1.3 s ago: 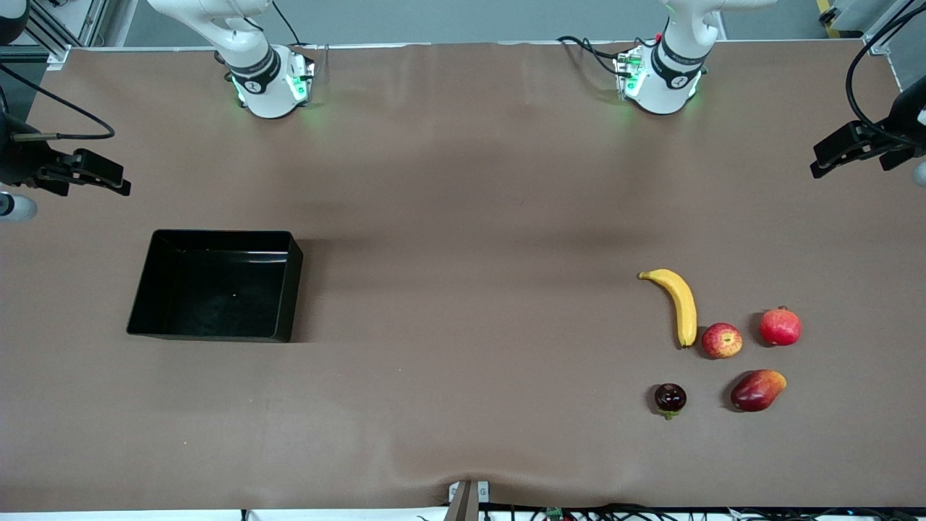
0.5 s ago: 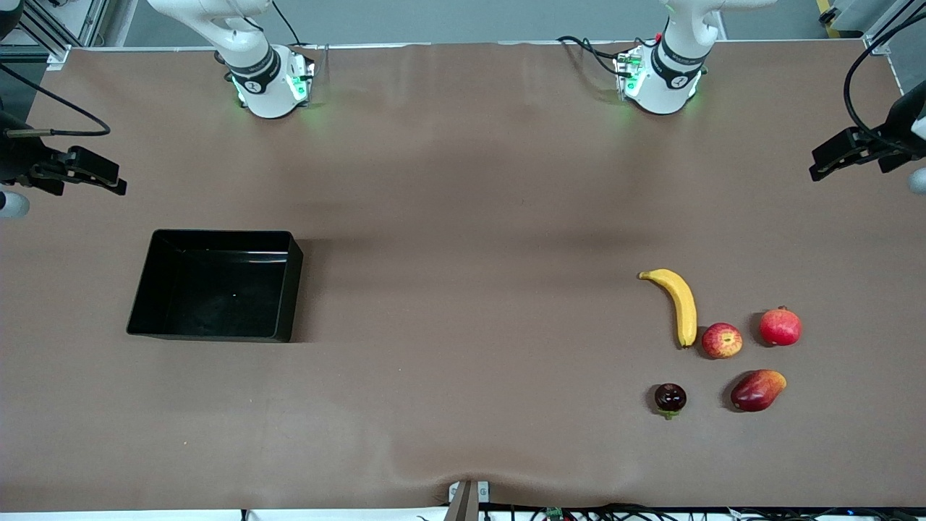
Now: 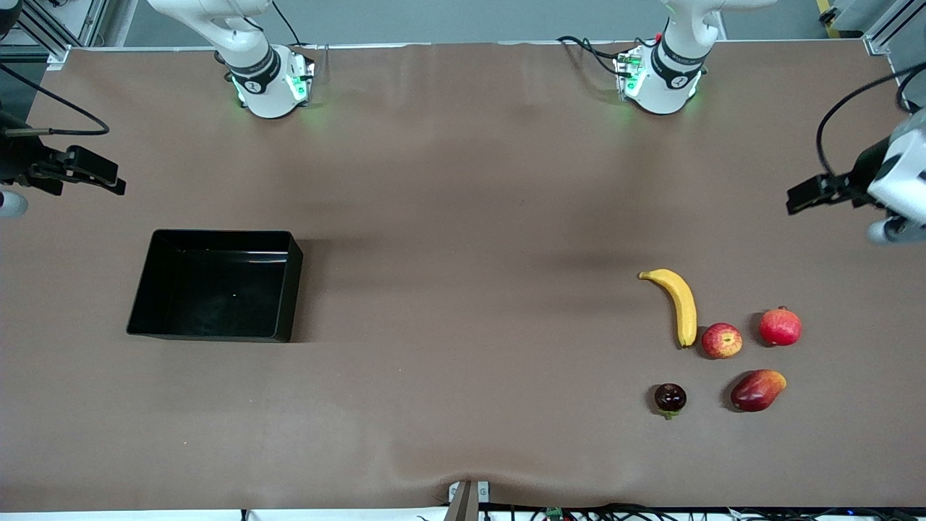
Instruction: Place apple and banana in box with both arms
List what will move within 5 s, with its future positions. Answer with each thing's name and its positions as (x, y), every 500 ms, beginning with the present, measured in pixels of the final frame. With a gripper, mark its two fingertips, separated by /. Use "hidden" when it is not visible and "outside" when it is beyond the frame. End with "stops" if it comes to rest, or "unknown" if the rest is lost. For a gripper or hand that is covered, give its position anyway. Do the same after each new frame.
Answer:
red-yellow apple: (722, 342) (722, 342) (722, 342) (722, 342) (722, 342) (722, 342) (722, 342) (725, 339) (735, 329) (742, 312) (746, 306)
robot's left gripper: (791, 209)/(850, 202) (755, 246)/(809, 241) (745, 285)/(792, 279) (733, 328)/(776, 322) (721, 341)/(762, 335) (709, 349)/(748, 343) (705, 346)/(744, 341) (708, 345)/(739, 340) (717, 336)/(751, 332) (728, 316)/(765, 313) (726, 308)/(763, 305)
robot's right gripper: (64, 190)/(121, 189) (61, 189)/(119, 189) (58, 187)/(116, 187) (56, 181)/(114, 182) (55, 181)/(113, 182) (54, 181)/(112, 182) (51, 180)/(110, 182) (44, 179)/(103, 180) (43, 179)/(102, 180) (40, 178)/(99, 180) (31, 177)/(90, 180)

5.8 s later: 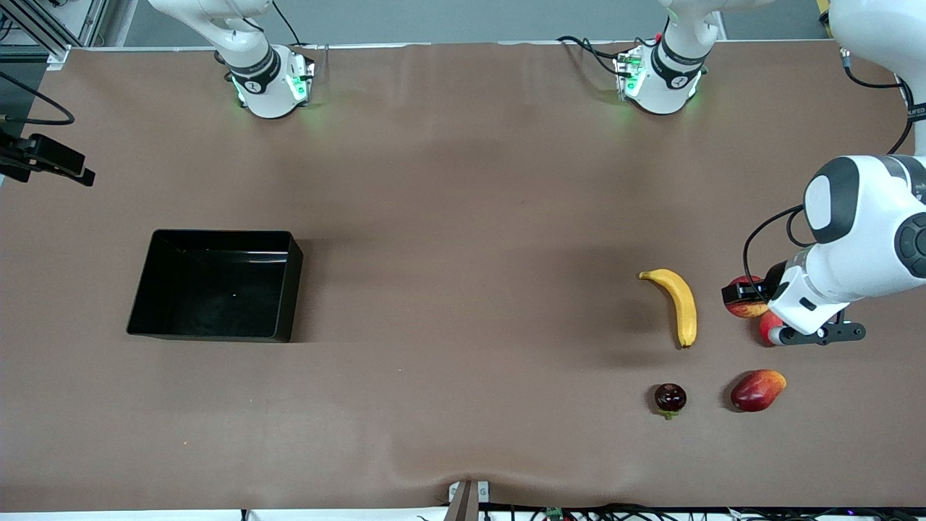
black box: (217, 285) (217, 285) (217, 285) (217, 285) (217, 285) (217, 285) (217, 285) (219, 285) (224, 275) (232, 285) (258, 300)
red-yellow apple: (747, 297) (741, 295) (735, 295) (730, 294) (724, 294) stops
robot's left gripper: (727, 300)/(765, 297) (722, 299)/(759, 296) (716, 298)/(754, 296) (712, 297)/(750, 296) (705, 295)/(742, 294) (696, 294)/(733, 293) (695, 294)/(732, 293) (699, 295)/(736, 294) stops
robot's right gripper: (31, 176)/(90, 180) (31, 176)/(91, 180) (33, 177)/(92, 181) (65, 216)/(118, 221) (78, 254)/(123, 260) (107, 280)/(148, 281) (120, 288)/(160, 286) (137, 289)/(159, 285) (149, 289)/(151, 288) (160, 295)/(162, 295) (182, 303)/(184, 303)

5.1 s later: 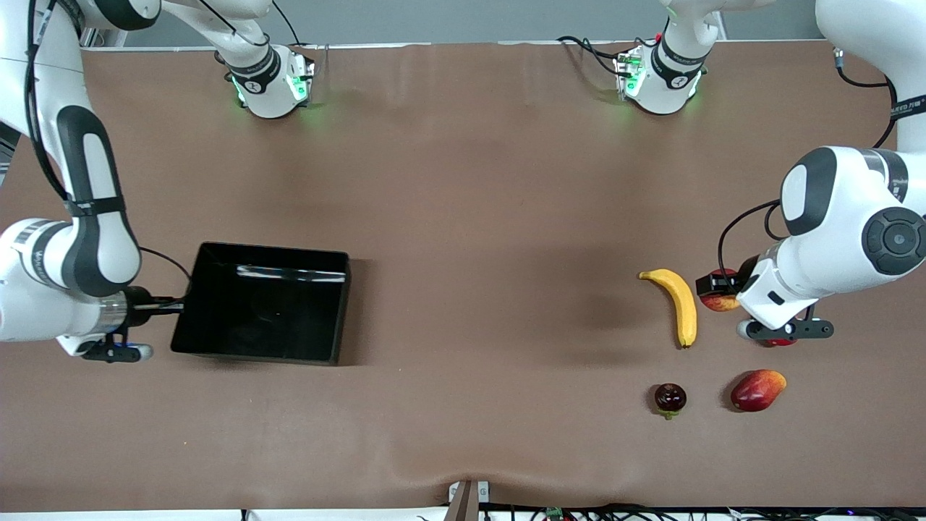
black box: (263, 302) (296, 305) (342, 300) (384, 290) (413, 286) (438, 283) (461, 279) (474, 278) (478, 279) stops
red-yellow apple: (721, 289) (719, 281) (723, 282) (728, 282) (741, 277) (751, 267) (752, 260) (721, 254) (665, 249) (608, 245) (558, 250)
robot's left gripper: (701, 291)/(739, 290) (700, 283)/(739, 282) (703, 284)/(742, 283) (707, 285)/(747, 284) (721, 279)/(761, 277) (730, 270)/(770, 267) (730, 262)/(770, 259) (726, 258)/(766, 255) (666, 255)/(705, 251) (591, 248)/(628, 240) (542, 256)/(576, 244)
robot's right gripper: (190, 303)/(192, 303) (224, 300)/(225, 300) (271, 295)/(273, 295) (311, 286)/(313, 286) (337, 288)/(339, 288) (367, 285)/(369, 285) (387, 279)/(389, 279) (407, 275)/(409, 275) (409, 275)/(411, 275) (410, 280)/(418, 280) (390, 288)/(423, 287)

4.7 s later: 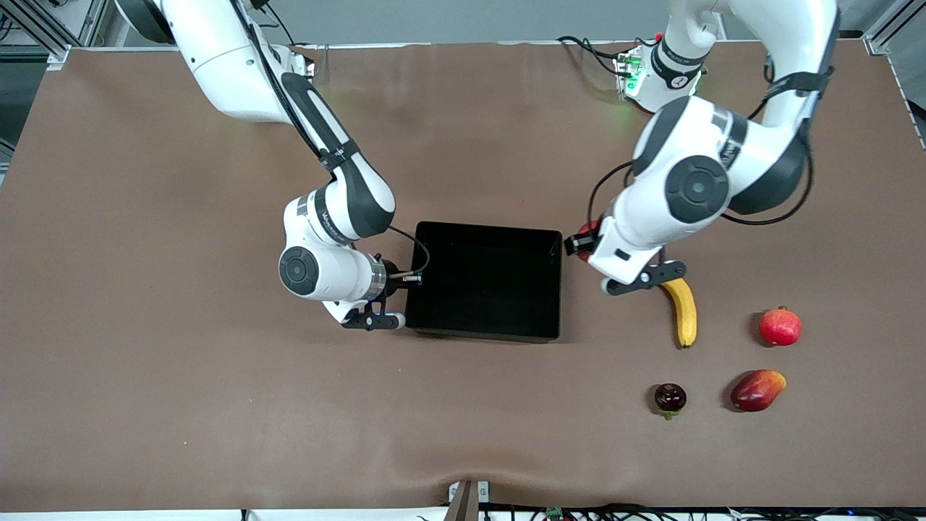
red-yellow apple: (590, 243) (543, 253) (521, 272) stops
yellow banana: (677, 302) (677, 302) (677, 302) (677, 302) (677, 302) (677, 302) (677, 302) (677, 302) (679, 302) (680, 301) (648, 294)
robot's left gripper: (576, 249)/(612, 239) (528, 260)/(561, 248) (508, 276)/(538, 265) (505, 279)/(535, 270) (501, 284)/(537, 273) (561, 296)/(603, 278) (686, 304)/(731, 289) (683, 309)/(720, 294) (670, 300)/(702, 287) (677, 298)/(692, 292) (652, 283)/(669, 277)
robot's right gripper: (406, 281)/(422, 281) (375, 288)/(412, 286) (268, 256)/(315, 252) (141, 205)/(194, 204) (52, 197)/(113, 198) (49, 186)/(109, 189) (66, 180)/(120, 182) (64, 185)/(118, 187) (54, 185)/(110, 187) (48, 184)/(104, 187) (44, 184)/(101, 187)

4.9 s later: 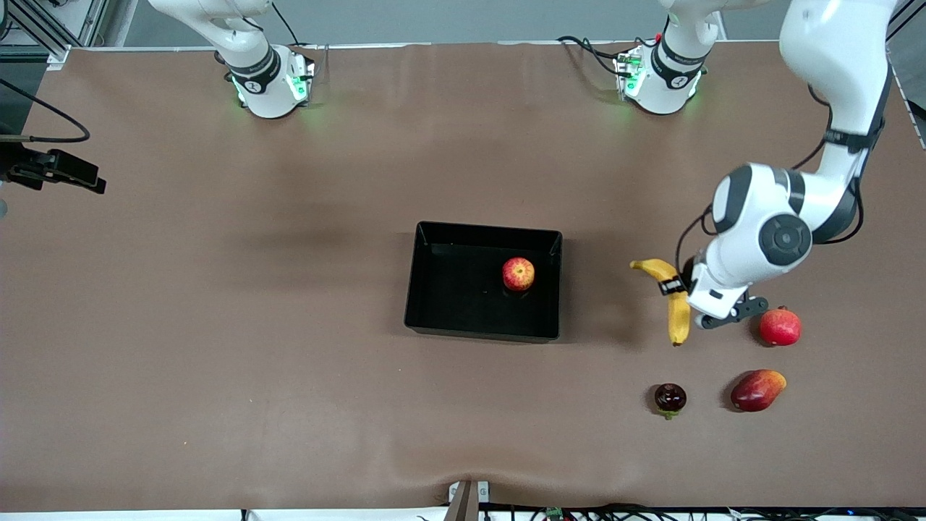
yellow banana: (670, 295) (585, 291) (504, 287) (465, 282) (456, 281) stops
robot's left gripper: (664, 289)/(680, 283) (584, 276)/(602, 269) (497, 279)/(513, 270) (457, 275)/(471, 265) (450, 273)/(464, 265) (452, 275)/(469, 265) (467, 306)/(499, 282) (609, 302)/(652, 275) (729, 261)/(784, 243) (781, 216)/(844, 203) (787, 174)/(851, 164)
robot's right gripper: (44, 184)/(101, 188) (37, 183)/(95, 188) (32, 183)/(90, 188) (32, 183)/(89, 188) (24, 182)/(82, 188) (22, 182)/(80, 187) (28, 182)/(87, 186) (36, 181)/(95, 185) stops

